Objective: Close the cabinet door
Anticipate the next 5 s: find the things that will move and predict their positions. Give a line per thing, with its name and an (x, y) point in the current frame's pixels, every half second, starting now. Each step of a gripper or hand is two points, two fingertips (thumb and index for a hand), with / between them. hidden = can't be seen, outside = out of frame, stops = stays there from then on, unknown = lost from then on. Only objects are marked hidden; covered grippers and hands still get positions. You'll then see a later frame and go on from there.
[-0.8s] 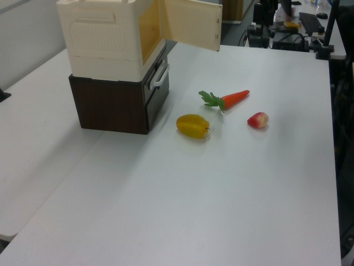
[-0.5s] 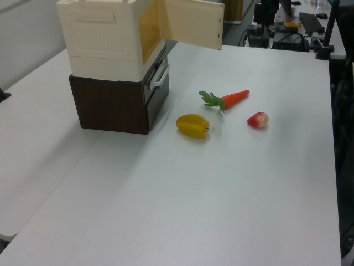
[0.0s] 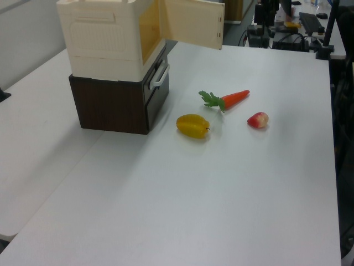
cream cabinet door: (192, 20) (192, 20) (192, 20) (192, 19) (192, 19) (191, 21) (187, 23) (175, 27) (162, 30) (154, 29) (152, 29)
human hand: outside outside outside outside (352, 18)/(349, 16) (352, 20)/(349, 18) (351, 23)/(348, 20) (349, 24)/(345, 21) (346, 23)/(341, 20) (343, 20)/(339, 17) (343, 19)/(339, 17)
gripper: (272, 26)/(261, 35) (268, 33)/(267, 35) (258, 25)/(258, 25) (246, 13)/(246, 13) (229, 16)/(229, 16) (213, 30)/(213, 30) (206, 39)/(206, 39) (186, 46)/(186, 46) (166, 52)/(166, 52) (155, 41)/(155, 41) (149, 41)/(149, 41)

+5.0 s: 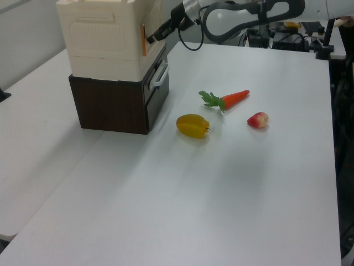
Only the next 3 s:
human hand: (343, 19)/(339, 17) (347, 26)/(342, 23) (353, 30)/(350, 27) outside outside outside outside
gripper: (149, 41)/(149, 41) (149, 41)/(149, 41) (162, 56)/(162, 56) (213, 54)/(212, 55) (244, 51)/(241, 53) (272, 31)/(267, 39) (273, 30)/(268, 39)

